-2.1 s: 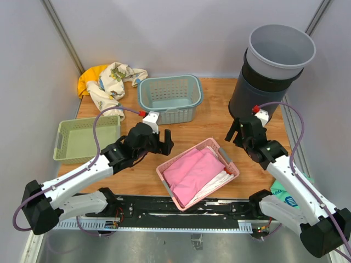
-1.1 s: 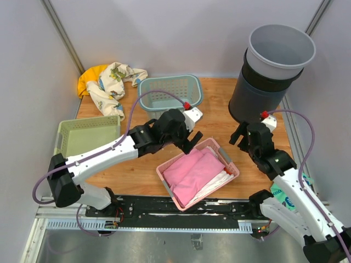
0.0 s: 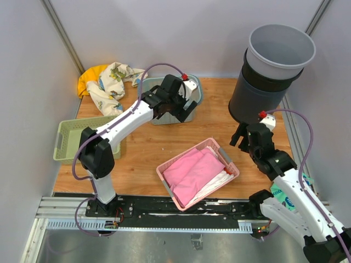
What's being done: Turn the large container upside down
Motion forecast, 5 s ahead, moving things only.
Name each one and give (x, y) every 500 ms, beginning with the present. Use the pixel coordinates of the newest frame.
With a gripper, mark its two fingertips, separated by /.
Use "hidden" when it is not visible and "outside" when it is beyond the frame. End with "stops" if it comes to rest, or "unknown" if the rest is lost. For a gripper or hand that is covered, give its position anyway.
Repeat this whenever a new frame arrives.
teal perforated basket: (171, 99) (172, 104) (181, 105) (192, 113) (186, 116) (186, 116) (186, 116) (184, 116) (181, 113) (171, 109) (164, 110)
robot's left gripper: (173, 104)/(187, 116) (182, 116)/(186, 120) (198, 101)/(199, 102) (194, 97)/(195, 97) (180, 95)/(189, 89) (160, 85)/(178, 86) (168, 94)/(184, 100) (173, 98)/(179, 100) (171, 96)/(176, 96) (151, 101)/(154, 99) (132, 95)/(146, 88)

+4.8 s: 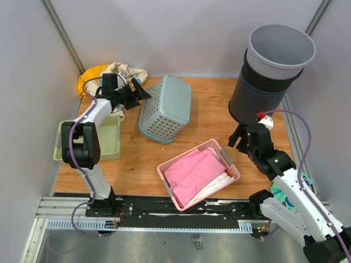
teal perforated basket: (166, 109) (162, 113) (161, 108) (162, 101) (158, 91) (156, 90) (155, 86) stops
large grey bucket: (276, 60) (276, 60) (276, 60) (276, 60) (276, 60) (276, 60) (276, 60) (276, 60) (276, 60) (281, 65) (282, 76)
dark nested bins: (263, 87) (263, 87) (263, 87) (263, 87) (263, 87) (263, 87) (263, 87) (263, 87) (263, 87) (267, 90) (267, 99)
robot's left gripper: (140, 104)/(150, 96) (129, 85)/(148, 82) (163, 126)/(182, 132) (149, 117)/(167, 116) (151, 100)/(170, 100) (164, 108)/(181, 110) (140, 97)/(157, 95) (161, 106)/(179, 108) (181, 129)/(198, 133) (192, 121)/(209, 124) (211, 105)/(227, 106)
robot's right gripper: (231, 137)/(246, 143) (226, 139)/(242, 144) (224, 139)/(239, 144) (226, 137)/(242, 142) (230, 137)/(246, 142) (229, 129)/(246, 133) (240, 104)/(260, 104) (246, 53)/(270, 50) (257, 55)/(273, 52) (253, 60)/(259, 58) (256, 66)/(257, 66)

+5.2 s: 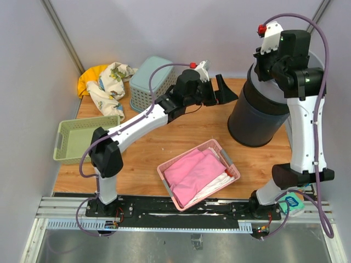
large grey bucket: (281, 82) (281, 83) (281, 78) (283, 74) (282, 73) (282, 73) (282, 73) (284, 71) (286, 69) (285, 70) (282, 73)
robot's left gripper: (223, 99)/(237, 97) (236, 96)/(246, 89) (247, 96)/(249, 93) (249, 96)/(251, 93) (240, 103)/(245, 98) (244, 95)/(250, 89) (248, 92)/(254, 86) (250, 91)/(252, 89) (253, 91)/(254, 89) (254, 96)/(255, 94) (245, 92)/(246, 90)
robot's right gripper: (257, 69)/(259, 68) (255, 69)/(256, 69) (251, 69)/(252, 68) (254, 68)/(255, 67) (252, 67)/(253, 66) (251, 67)/(253, 66) (251, 67)/(252, 66) (251, 67)/(252, 67) (253, 67)/(254, 66) (253, 75)/(254, 74) (251, 79)/(252, 78)

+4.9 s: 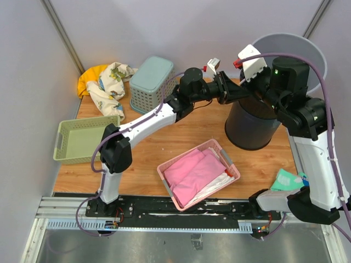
large grey bucket: (282, 72) (283, 77) (283, 75) (276, 75) (275, 77) (277, 74) (279, 71) (282, 69) (282, 70) (281, 76) (293, 63)
dark nested bins: (262, 108) (260, 112) (260, 112) (254, 111) (253, 111) (254, 109) (257, 109) (260, 108) (261, 109) (258, 114) (258, 114)
robot's left gripper: (247, 94)/(248, 92) (240, 80)/(241, 78) (240, 75)/(241, 74) (219, 85)/(219, 84) (213, 77)/(224, 72) (228, 103)/(241, 98) (243, 96)/(251, 92) (250, 93)/(253, 91) (244, 89)/(246, 87) (231, 72)/(231, 72) (231, 79)/(231, 79)
robot's right gripper: (250, 78)/(251, 77) (253, 81)/(254, 80) (253, 78)/(254, 77) (252, 87)/(253, 86) (249, 68)/(250, 68) (251, 66)/(252, 66) (249, 67)/(251, 66) (250, 68)/(252, 68) (252, 73)/(253, 72) (254, 77)/(255, 76) (269, 55)/(270, 54)

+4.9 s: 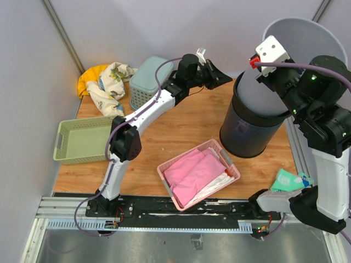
large grey bucket: (293, 66) (291, 45) (270, 37) (245, 43) (220, 71) (207, 94) (204, 97) (203, 99) (199, 104) (195, 109) (198, 109)
dark nested bins: (258, 114) (259, 114) (275, 116) (282, 117) stops
robot's left gripper: (231, 79)/(231, 79) (226, 95)/(226, 95) (248, 101)/(248, 101) (208, 114)/(213, 111) (152, 116)/(165, 108) (140, 116)/(153, 106) (153, 127)/(163, 117) (158, 128)/(168, 118) (157, 118)/(169, 111) (156, 114)/(170, 110) (167, 115)/(176, 112)
robot's right gripper: (266, 58)/(268, 57) (298, 36)/(301, 35) (262, 24)/(264, 23) (235, 31)/(237, 30) (220, 49)/(221, 49) (208, 65)/(208, 65) (202, 69)/(203, 69) (206, 77)/(217, 79) (215, 82)/(230, 82) (214, 91)/(223, 90) (223, 90)/(225, 90)

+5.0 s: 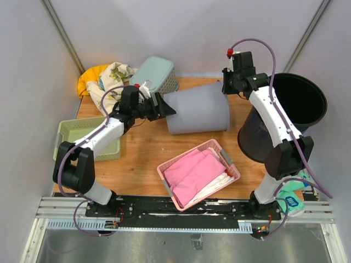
large grey bucket: (198, 108) (203, 109) (198, 112) (200, 111) (216, 108) (216, 108) (216, 108) (205, 94) (199, 84) stops
dark nested bins: (282, 117) (282, 117) (282, 117) (282, 117) (284, 118) (284, 118) (284, 118) (284, 118) (284, 118) (287, 121) (290, 123)
robot's left gripper: (167, 115)/(176, 112) (173, 108)/(180, 104) (193, 89)/(197, 88) (202, 80)/(206, 79) (215, 78)/(220, 74) (199, 72)/(209, 68) (156, 95)/(174, 93) (144, 119)/(162, 116) (156, 120)/(172, 121) (187, 132)/(202, 137) (203, 124)/(217, 131)
robot's right gripper: (222, 91)/(225, 91) (228, 86)/(230, 86) (219, 92)/(222, 92) (214, 89)/(224, 90) (236, 75)/(252, 78) (232, 94)/(246, 92) (220, 119)/(233, 116) (198, 97)/(210, 94) (225, 77)/(245, 72) (257, 100)/(277, 99) (267, 104)/(268, 104)

